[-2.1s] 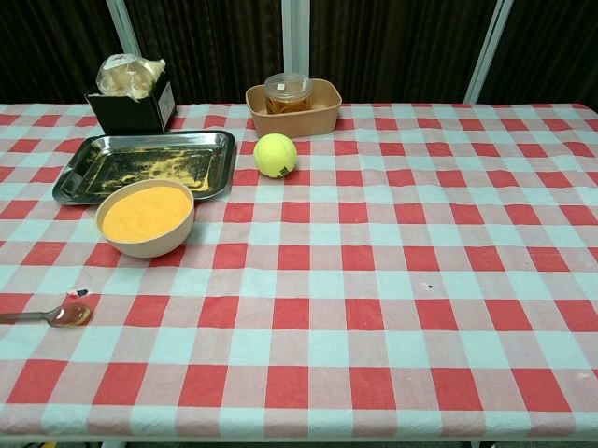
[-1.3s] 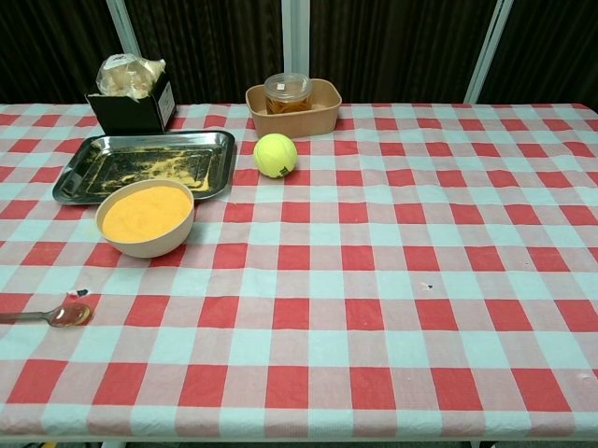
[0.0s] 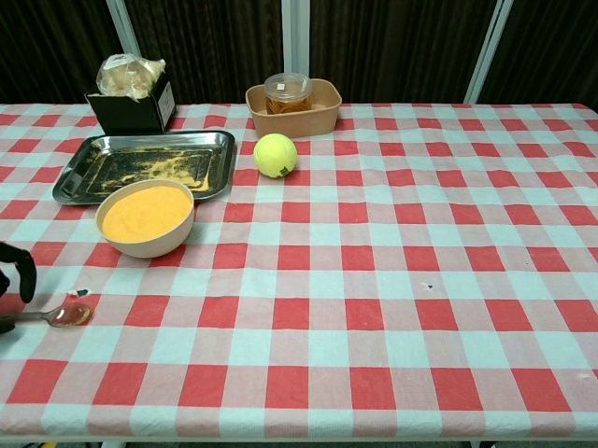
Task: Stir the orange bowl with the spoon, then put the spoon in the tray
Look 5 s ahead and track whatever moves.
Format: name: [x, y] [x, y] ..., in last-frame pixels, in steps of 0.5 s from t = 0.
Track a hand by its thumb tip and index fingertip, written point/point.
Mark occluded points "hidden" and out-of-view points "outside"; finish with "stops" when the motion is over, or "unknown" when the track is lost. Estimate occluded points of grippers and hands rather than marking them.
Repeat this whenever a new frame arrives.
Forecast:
translucent plastic spoon: [45, 315] [45, 315] [45, 315] [41, 305] [26, 256] [110, 180] [124, 203] stops
left robot hand: [12, 326]/[26, 301] [18, 323]/[26, 308] [18, 322]/[24, 309] [14, 311]/[19, 299] [0, 260]/[4, 246] [86, 178]/[92, 168] [102, 199]/[108, 190] [95, 195]/[120, 174] [100, 203]/[112, 190] [92, 208]/[101, 195] [92, 206]/[100, 196]

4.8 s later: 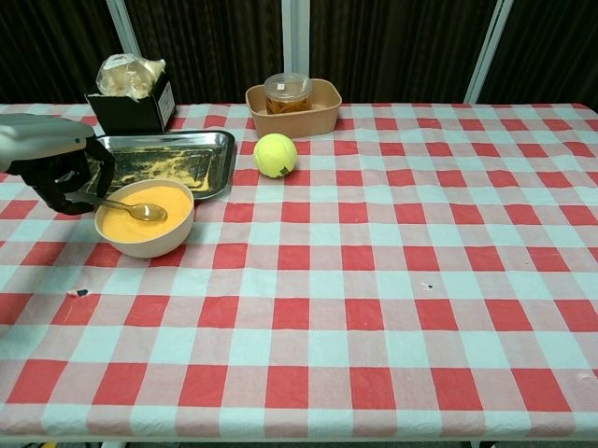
translucent plastic spoon: [122, 206] [119, 206] [119, 181] [122, 177] [129, 185] [126, 180] [135, 196] [129, 194] [113, 174] [110, 180] [126, 195]
left robot hand: [92, 207]/[100, 196] [92, 205]/[99, 197] [90, 175]/[96, 166] [91, 159]/[98, 152] [98, 160]/[107, 152] [98, 157]/[106, 148] [110, 180]/[119, 172] [105, 184]/[113, 176] [82, 161]/[87, 153] [80, 163]/[88, 155] [102, 182]/[111, 173]

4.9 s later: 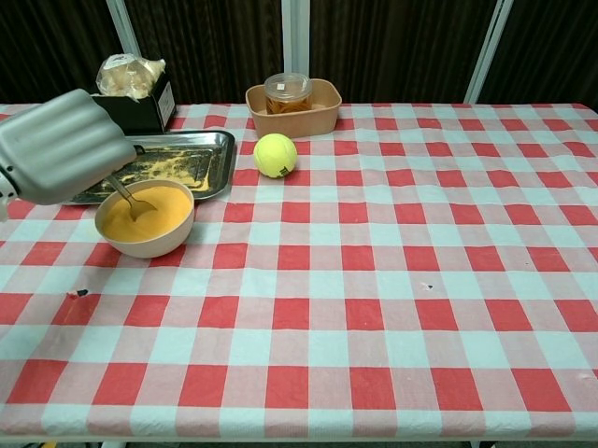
translucent plastic spoon: [127, 196] [123, 193] [114, 185] [110, 180] [117, 184] [115, 182] [112, 172] [107, 178] [114, 149] [119, 131] [131, 157]
left robot hand: [103, 182]/[112, 173] [98, 181]/[105, 173] [86, 173]/[93, 165] [78, 163]/[85, 155] [87, 157]/[96, 149] [88, 155]/[98, 145] [87, 144]/[98, 135] [86, 154]/[96, 146] [86, 129]/[94, 120] [89, 123]/[94, 115] [97, 141]/[101, 124]

